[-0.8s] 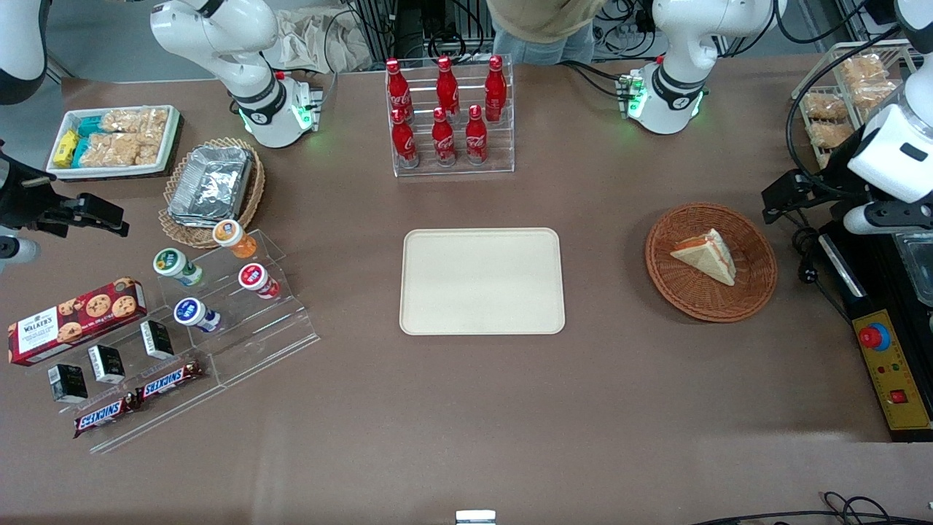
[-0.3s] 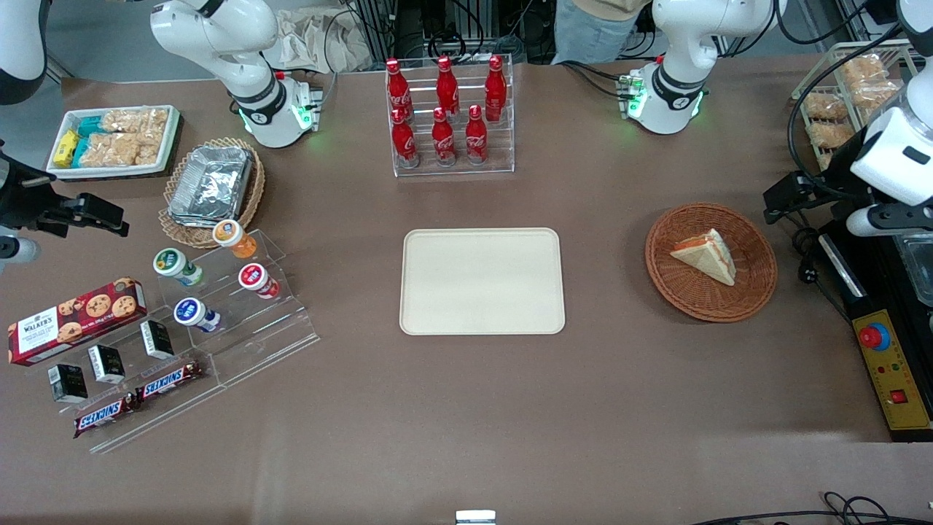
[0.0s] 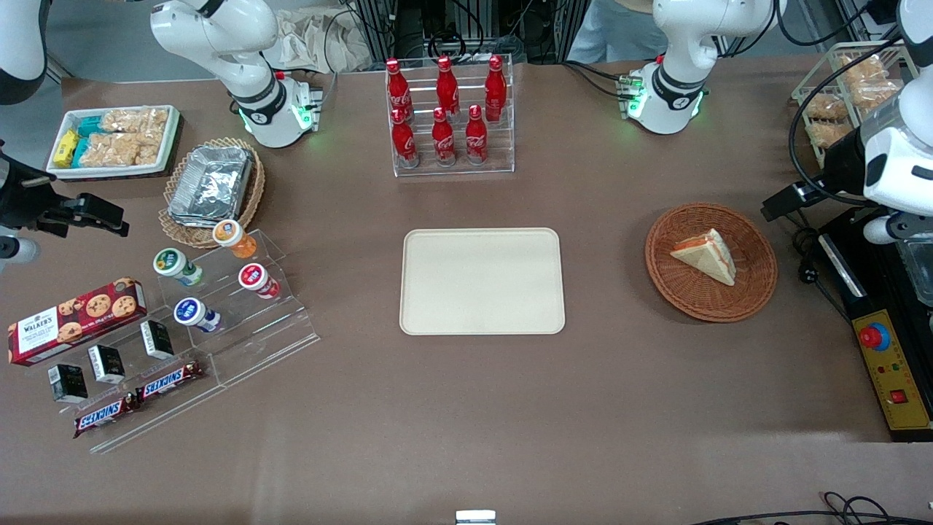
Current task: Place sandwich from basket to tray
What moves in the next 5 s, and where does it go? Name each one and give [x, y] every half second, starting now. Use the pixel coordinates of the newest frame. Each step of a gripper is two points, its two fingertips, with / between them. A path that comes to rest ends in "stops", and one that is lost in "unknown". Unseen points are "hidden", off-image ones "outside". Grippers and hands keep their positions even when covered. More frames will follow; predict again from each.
triangular sandwich: [707, 257] [707, 257] [707, 257] [707, 257] [707, 257] [711, 261] [691, 254] [657, 242] [591, 262] [553, 275] [548, 277]
gripper: [767, 217]/[817, 194] [763, 214]/[794, 179] [722, 242]/[743, 207] [709, 248]/[727, 216] [701, 256]/[718, 225] [703, 262]/[712, 246] [718, 241]/[728, 233] [655, 220]/[668, 218] [573, 245]/[584, 245] [543, 262]/[553, 262] [537, 269]/[557, 270]

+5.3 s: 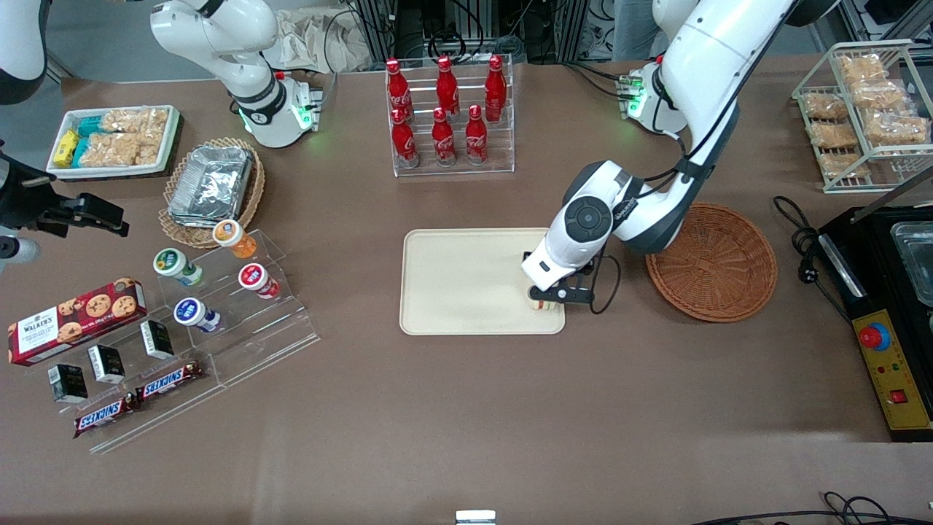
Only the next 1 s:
gripper: [534, 271]/[568, 273] [580, 287]/[630, 284] [709, 273]/[764, 268]

